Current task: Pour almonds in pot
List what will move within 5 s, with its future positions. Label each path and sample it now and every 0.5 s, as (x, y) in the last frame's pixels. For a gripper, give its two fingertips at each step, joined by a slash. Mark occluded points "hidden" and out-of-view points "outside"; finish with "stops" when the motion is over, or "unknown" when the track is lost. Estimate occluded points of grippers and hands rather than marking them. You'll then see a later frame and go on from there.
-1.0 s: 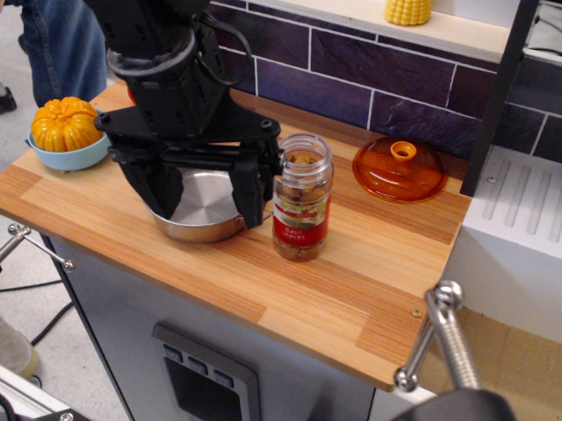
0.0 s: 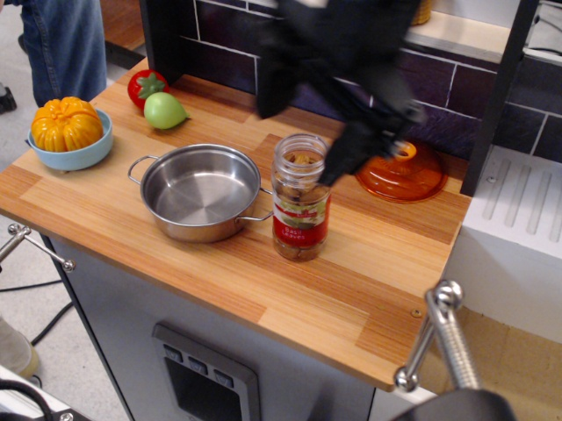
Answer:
clear jar with red label: (301, 198) (301, 198) (301, 198) (301, 198) (301, 198) (285, 200) (272, 177) (251, 152) (249, 160) (237, 128) (225, 96)
brown almonds: (301, 207) (301, 207) (301, 207) (301, 207) (301, 207) (285, 207) (275, 184) (257, 158) (254, 162) (242, 129) (230, 96)
black robot gripper: (264, 116)/(326, 183) (353, 128)/(372, 200) (400, 182)/(391, 241) (327, 163)/(312, 216) (310, 160)/(294, 210) (275, 171)/(258, 223) (255, 161)/(241, 207) (243, 148)/(229, 186) (251, 160)/(235, 195) (248, 132)/(234, 164) (244, 103)/(234, 133)

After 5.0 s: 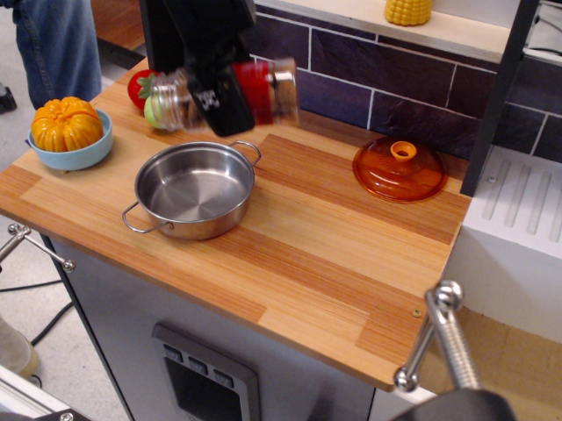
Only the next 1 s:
clear jar with red label: (225, 96) (228, 74) (232, 75)
brown almonds: (230, 96) (232, 77) (230, 88)
black robot gripper: (244, 103)/(234, 133) (251, 85)/(244, 112) (259, 85)/(253, 112)

